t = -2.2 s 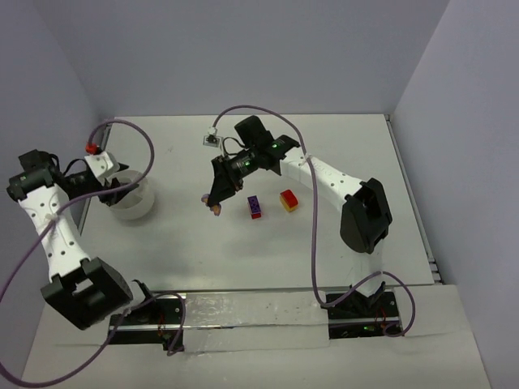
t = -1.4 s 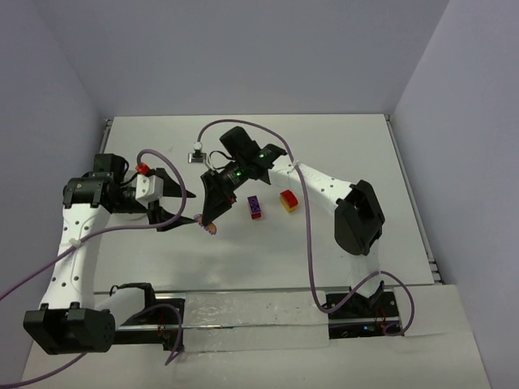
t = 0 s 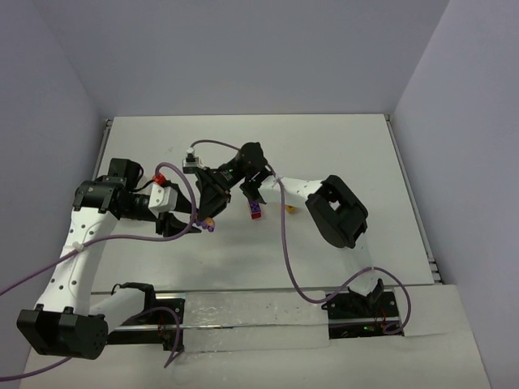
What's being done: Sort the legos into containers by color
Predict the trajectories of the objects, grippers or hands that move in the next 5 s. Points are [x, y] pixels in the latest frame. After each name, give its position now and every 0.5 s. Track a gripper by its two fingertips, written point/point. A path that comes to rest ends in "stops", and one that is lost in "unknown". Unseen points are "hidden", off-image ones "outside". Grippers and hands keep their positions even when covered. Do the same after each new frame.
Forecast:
purple and tan lego piece: [204, 223] [203, 223] [198, 220] [163, 198] [103, 164] [95, 162] [108, 167] [114, 171] [117, 173] hidden hidden
robot's left gripper: [204, 214]/[202, 230] [205, 218]/[204, 227] [199, 223]/[198, 231] [157, 184]/[161, 190] [93, 162]/[98, 167] [87, 162]/[92, 166] [106, 166]/[109, 171] [110, 169]/[113, 174] [112, 172]/[116, 179] [102, 150]/[109, 161] [104, 131]/[128, 147]
robot's right gripper: [198, 219]/[199, 224] [199, 220]/[200, 225] [201, 208]/[199, 218] [210, 176]/[224, 174] [232, 181]/[252, 173] [235, 184]/[255, 176] [235, 185]/[255, 176] [236, 186]/[255, 178] [236, 187]/[255, 179] [240, 186]/[262, 177] [245, 202]/[265, 194]

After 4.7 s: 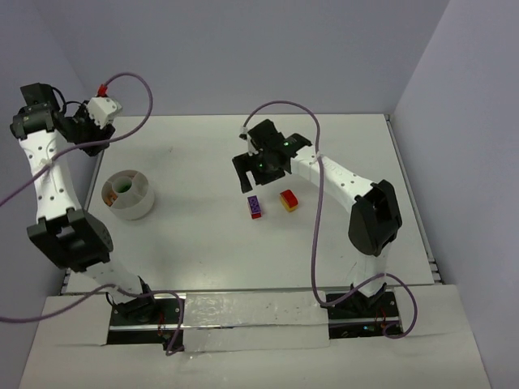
purple and tan lego piece: [254, 205] [254, 205] [254, 205] hidden [246, 203] [236, 212] [229, 219] [225, 223] stops
flat red lego brick: [255, 211] [255, 211] [255, 211] [254, 211] [243, 208] [233, 219] [226, 227] [223, 232] stops
robot's left gripper: [98, 133]/[110, 146] [114, 136]/[136, 149] [131, 146]/[150, 161] [157, 165]/[170, 179] [177, 176]/[184, 191] [198, 198]/[197, 212] [206, 204]/[205, 223] [214, 209]/[214, 225] [220, 211]/[220, 225] stops
robot's right gripper: [243, 191]/[265, 182] [247, 208]/[267, 200] [247, 217]/[269, 210] [249, 216]/[258, 212] [250, 216]/[257, 210] [236, 225]/[238, 217] [237, 232]/[238, 225] [232, 239]/[232, 231] stops

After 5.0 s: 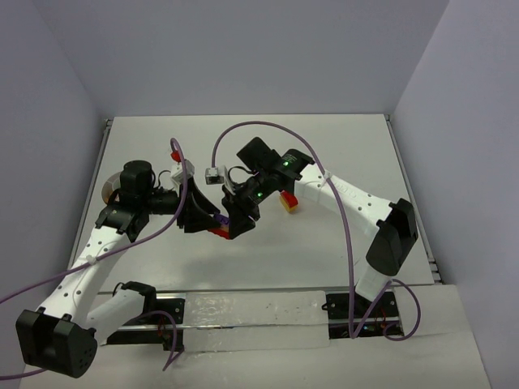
purple and tan lego piece: [221, 221] [221, 220] [217, 202] [207, 159] [203, 150] [202, 148] [201, 148] [202, 149] [206, 168] [207, 195] [208, 198]
flat red lego brick: [220, 232] [219, 231] [217, 212] [208, 169] [204, 160] [204, 158] [202, 157] [201, 159] [208, 178] [213, 204] [213, 206]
robot's left gripper: [220, 212]/[221, 224] [221, 216]/[221, 222] [214, 203]/[216, 207] [196, 154]/[198, 154] [193, 150]/[194, 149] [193, 149]/[193, 148] [193, 149]/[193, 148] [193, 151]/[193, 150] [198, 163]/[205, 168] [205, 184]/[209, 193] [210, 197]/[212, 206]
robot's right gripper: [229, 237]/[229, 229] [229, 237]/[229, 228] [232, 207]/[237, 192] [222, 173]/[223, 167] [210, 164]/[214, 165] [206, 161]/[209, 162] [204, 159]/[206, 160] [204, 160]/[205, 160] [210, 178]/[213, 175] [215, 206]/[216, 200] [216, 208]/[217, 201]

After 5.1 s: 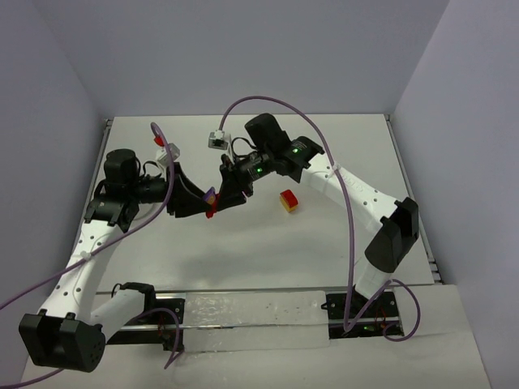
purple and tan lego piece: [208, 199] [206, 207] [207, 207] [185, 188] [142, 166] [118, 158] [118, 166] [120, 171] [119, 170] [115, 165] [115, 168]
flat red lego brick: [213, 207] [212, 212] [213, 212] [216, 213] [220, 212] [224, 211] stops
robot's left gripper: [211, 198]/[212, 206] [211, 195]/[213, 205] [211, 196]/[213, 206] [199, 190]/[200, 194] [129, 147]/[134, 149] [108, 141]/[114, 145] [117, 158]/[121, 162] [123, 167]/[126, 171] [122, 164]/[125, 169] [117, 159]/[120, 164] [118, 162]/[121, 167]
robot's right gripper: [216, 208]/[217, 201] [216, 214]/[217, 207] [217, 215]/[217, 207] [217, 214]/[218, 206] [224, 216]/[226, 208] [227, 213]/[229, 206] stops

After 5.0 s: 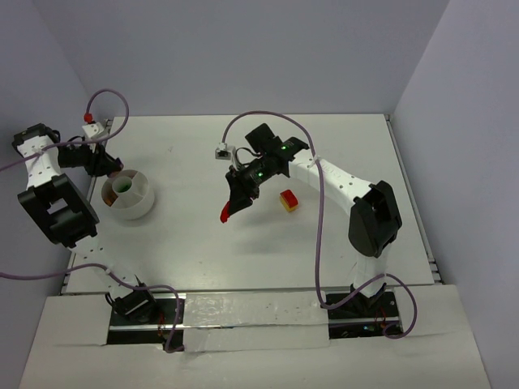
purple and tan lego piece: [115, 169] [121, 171] [126, 174] [128, 177] [128, 177] hidden hidden hidden hidden hidden hidden
flat red lego brick: [225, 211] [225, 211] [225, 211] [221, 204] [204, 184] [195, 176] [194, 174] [194, 173] [181, 177] [142, 189] [119, 204]
robot's left gripper: [118, 163]/[121, 167] [119, 166]/[122, 171] [119, 168]/[124, 174] [115, 159]/[122, 168] [137, 160]/[145, 173] [172, 182]/[179, 200] [184, 173]/[190, 191] [190, 173]/[190, 175] [185, 179]/[185, 179] [134, 182]/[134, 182] [116, 203]/[116, 203]
robot's right gripper: [228, 213]/[230, 207] [229, 213]/[231, 208] [228, 212]/[230, 207] [225, 206]/[228, 200] [204, 184]/[209, 182] [197, 172]/[198, 177] [197, 172]/[198, 177] [196, 172]/[197, 178] [194, 170]/[196, 184] [216, 161]/[232, 164] [235, 167]/[254, 166]

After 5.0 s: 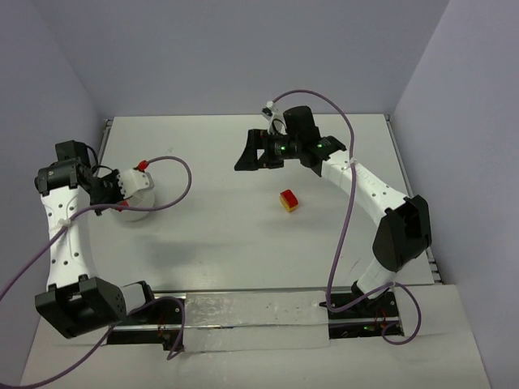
flat red lego brick: [119, 204] [119, 199] [121, 198] [128, 203] [131, 206] [131, 206] [131, 206] [131, 206] [131, 206] hidden hidden
red and yellow lego stack: [289, 200] [289, 200] [289, 200] [289, 200] [289, 200] [289, 200] [288, 200] [272, 200] [230, 194] [227, 198] [225, 201]
robot's left gripper: [116, 203]/[116, 203] [116, 196]/[116, 196] [119, 197]/[119, 198] [122, 194]/[125, 205] [131, 163]/[137, 179] [155, 160]/[161, 177] [161, 165]/[167, 181] [176, 172]/[182, 187] [202, 181]/[206, 194] [214, 183]/[215, 195] [218, 190]/[217, 203]
robot's right gripper: [235, 167]/[254, 166] [238, 170]/[257, 167] [240, 170]/[261, 167] [249, 173]/[271, 169] [268, 193]/[292, 185] [280, 196]/[300, 188] [284, 201]/[295, 196] [269, 201]/[277, 197] [231, 194]/[233, 190] [226, 201]/[227, 198] [225, 200]/[226, 196]

